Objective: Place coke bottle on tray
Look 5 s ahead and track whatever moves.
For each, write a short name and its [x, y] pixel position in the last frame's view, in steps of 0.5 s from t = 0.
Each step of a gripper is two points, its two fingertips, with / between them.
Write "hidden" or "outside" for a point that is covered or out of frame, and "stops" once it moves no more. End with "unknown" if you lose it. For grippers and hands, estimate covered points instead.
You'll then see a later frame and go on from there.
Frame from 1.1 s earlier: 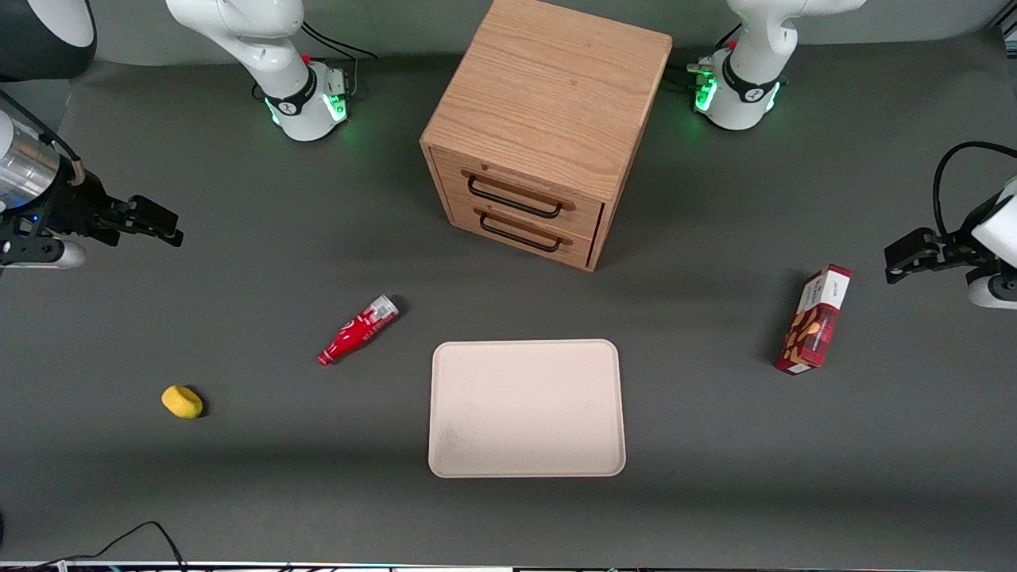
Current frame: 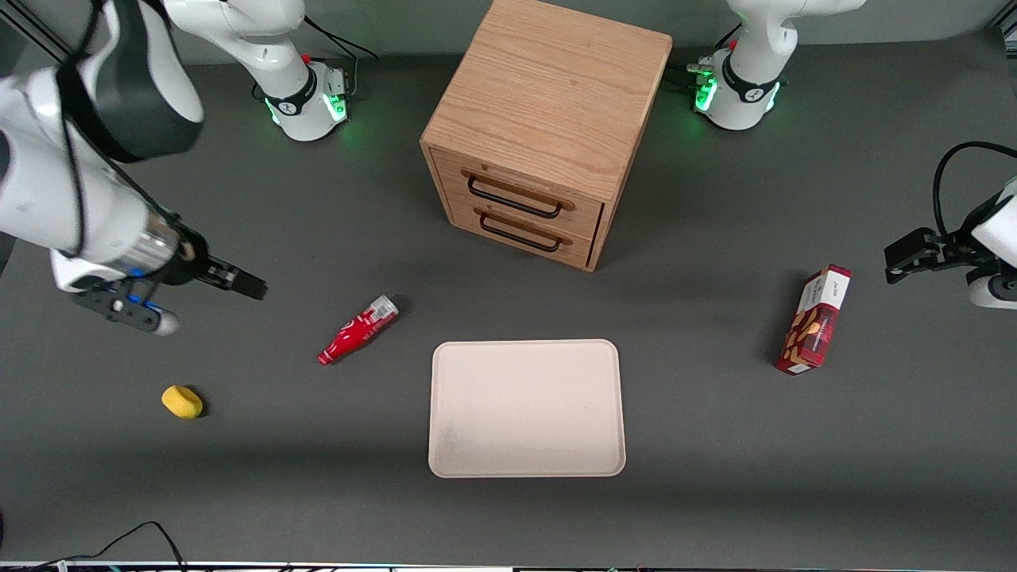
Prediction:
red coke bottle: [359, 329] [359, 329] [359, 329] [359, 329] [357, 332] [355, 339] [362, 365] [377, 388] [435, 393] [441, 394] [446, 395]
gripper: [219, 276]/[266, 295] [301, 297]/[332, 332] [334, 310]/[358, 345] [346, 314]/[367, 348] [358, 322]/[370, 343] [349, 329]/[363, 348] [302, 347]/[326, 364] [371, 391]/[399, 392] [431, 391]/[457, 389] [430, 394]/[455, 393] [437, 397]/[461, 397]

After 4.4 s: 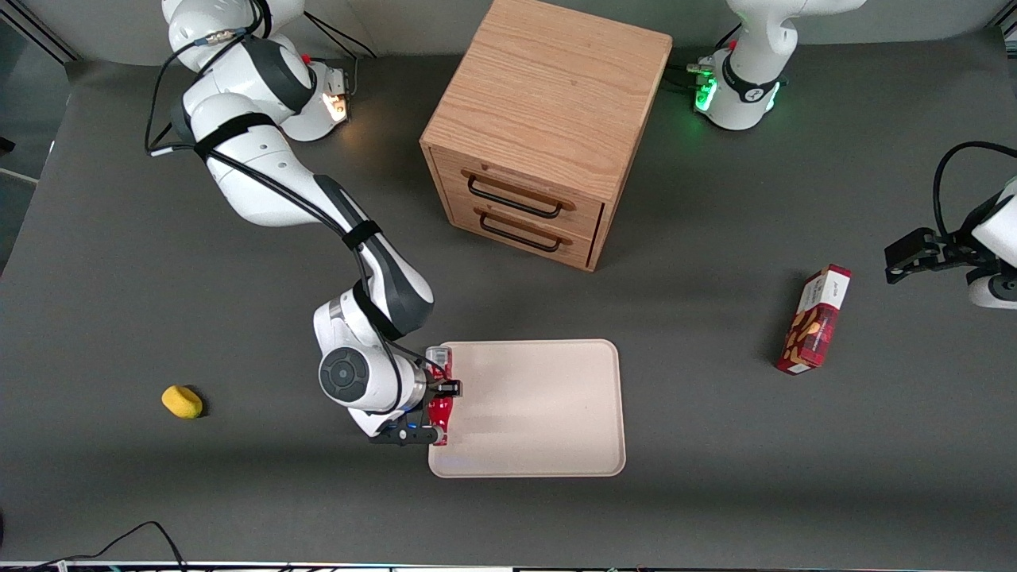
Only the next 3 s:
gripper: [431, 393]/[456, 393] [437, 397]/[461, 397] [427, 397]/[468, 396] [427, 396]/[468, 396] [427, 401]/[469, 401] [355, 395]/[404, 395] [228, 330]/[282, 334]

